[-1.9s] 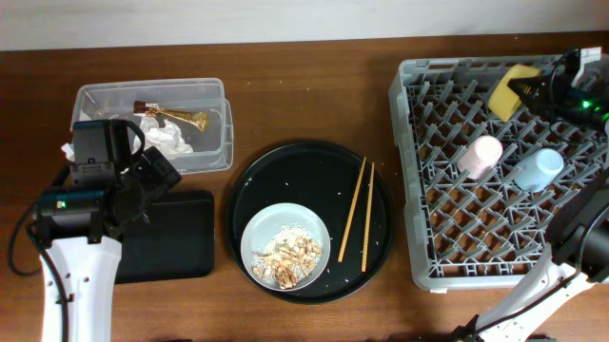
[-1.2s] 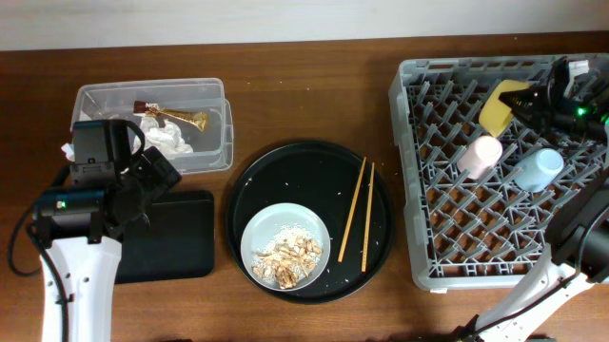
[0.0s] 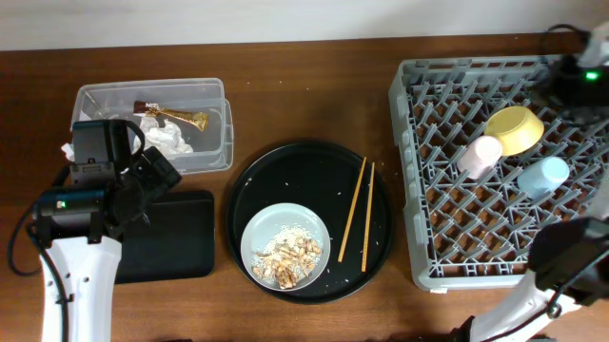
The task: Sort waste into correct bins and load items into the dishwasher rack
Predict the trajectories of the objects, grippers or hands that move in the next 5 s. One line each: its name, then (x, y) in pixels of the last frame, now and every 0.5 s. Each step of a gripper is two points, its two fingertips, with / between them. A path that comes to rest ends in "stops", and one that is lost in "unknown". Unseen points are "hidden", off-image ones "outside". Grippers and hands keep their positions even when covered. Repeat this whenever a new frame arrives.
wooden chopstick: (367, 217) (367, 217) (367, 217) (367, 217) (367, 217) (367, 217) (367, 217) (367, 217) (384, 187) (420, 131) hidden
robot's right gripper: (528, 91)/(531, 93) (328, 130)/(377, 132) (333, 152)/(365, 148) (338, 191)/(359, 191) (341, 200)/(357, 200) (345, 202)/(354, 203) (374, 157)/(388, 159) (358, 203)/(375, 206) (370, 200)/(370, 200) (442, 100)/(443, 100) (409, 122)/(438, 122)

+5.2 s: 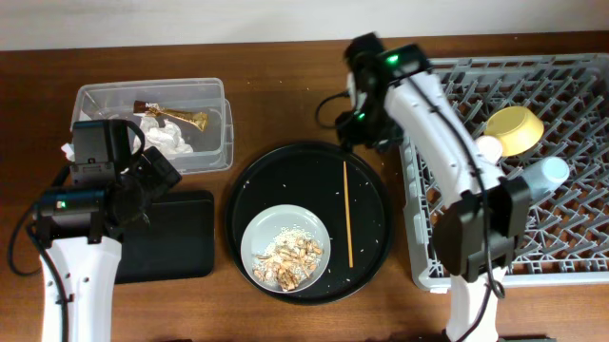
wooden chopstick: (347, 214) (347, 214) (352, 215) (418, 139) (422, 131) stops
robot's left gripper: (119, 206)/(163, 170) (119, 206)/(163, 170) (119, 206)/(163, 170) (119, 206)/(163, 170) (119, 206)/(163, 170) (119, 206)/(163, 170) (118, 199)/(162, 163) (206, 221)/(253, 203) (286, 244)/(339, 248) (325, 269)/(373, 276) (323, 244)/(356, 249)
robot's right gripper: (348, 149)/(379, 145) (338, 205)/(353, 203) (342, 208)/(342, 208) (432, 109)/(433, 109) (403, 130)/(438, 133) (521, 143)/(571, 170) (528, 144)/(578, 174) stops

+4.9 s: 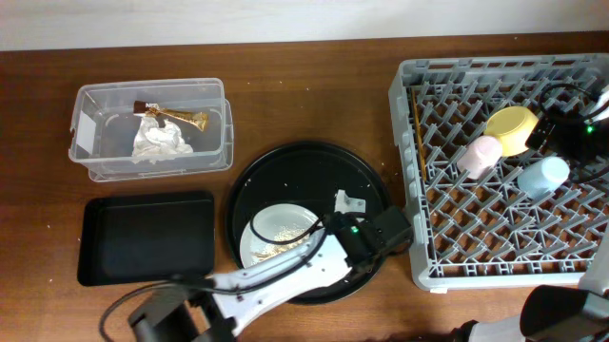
light grey plate: (285, 247) (285, 247) (285, 247) (287, 247) (287, 246) (281, 234) (235, 208) (196, 197) (180, 200) (170, 203) (163, 203)
rice and food scraps: (286, 259) (286, 259) (286, 259) (289, 258) (289, 257) (282, 244) (240, 222) (203, 211) (176, 214) (159, 219) (152, 223)
robot's left gripper: (320, 244)/(356, 249) (322, 250)/(350, 254) (326, 250)/(350, 253) (331, 251)/(344, 252) (333, 250)/(333, 250) (330, 242)/(330, 242) (286, 193)/(286, 193) (237, 171)/(237, 171) (216, 168)/(216, 168) (188, 166)/(188, 166) (173, 162)/(173, 162)

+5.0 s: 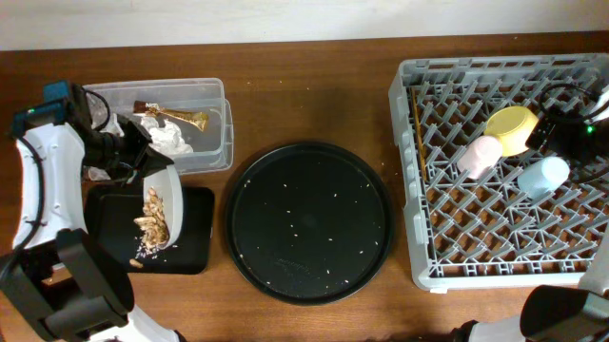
light grey plate: (163, 203) (159, 204) (132, 206) (122, 203) (138, 196) (207, 193) (281, 177) (308, 203) (307, 215) stops
rice and food scraps: (152, 223) (149, 229) (144, 230) stops
robot's left gripper: (173, 162)/(173, 162) (158, 161)/(158, 161) (116, 168)/(116, 168) (104, 163)/(104, 163) (107, 165)/(107, 165) (205, 169)/(205, 169) (356, 182)/(356, 182) (349, 215)/(349, 215) (333, 200)/(369, 209) (127, 176)/(173, 150) (109, 181)/(154, 152)

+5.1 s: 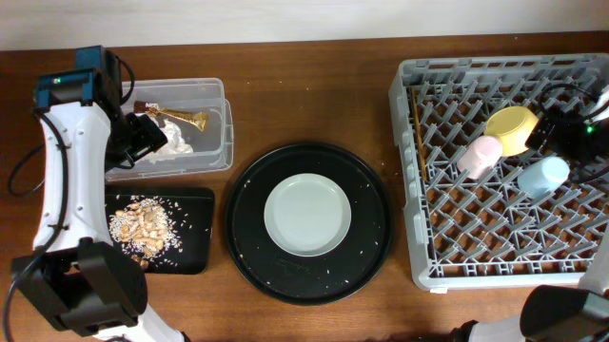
light grey plate: (307, 215) (307, 215) (307, 215) (307, 214) (349, 147) (406, 98) (447, 77) (442, 87) (444, 90) (443, 93) (438, 99)
robot's right gripper: (528, 144)/(577, 174) (450, 134)/(488, 153) (329, 183)/(352, 177) (340, 204)/(355, 200) (361, 164)/(361, 164) (519, 79)/(520, 79) (483, 78)/(484, 78) (475, 88)/(479, 88) (545, 83)/(545, 83) (487, 98)/(487, 98) (468, 83)/(468, 83)

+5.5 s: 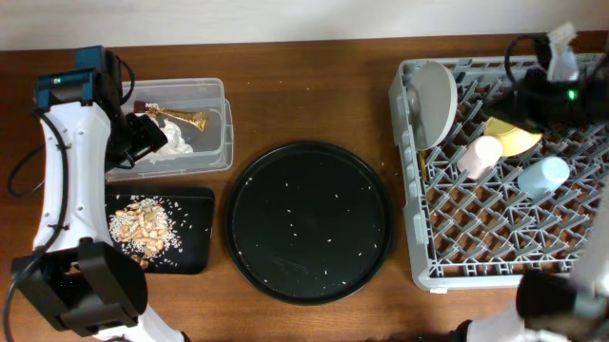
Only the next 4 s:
robot's right gripper: (484, 110)/(485, 110) (433, 196)/(482, 195) (437, 201)/(493, 184) (417, 241)/(468, 219) (405, 222)/(454, 201) (407, 214)/(455, 199) (425, 208)/(474, 204) stops

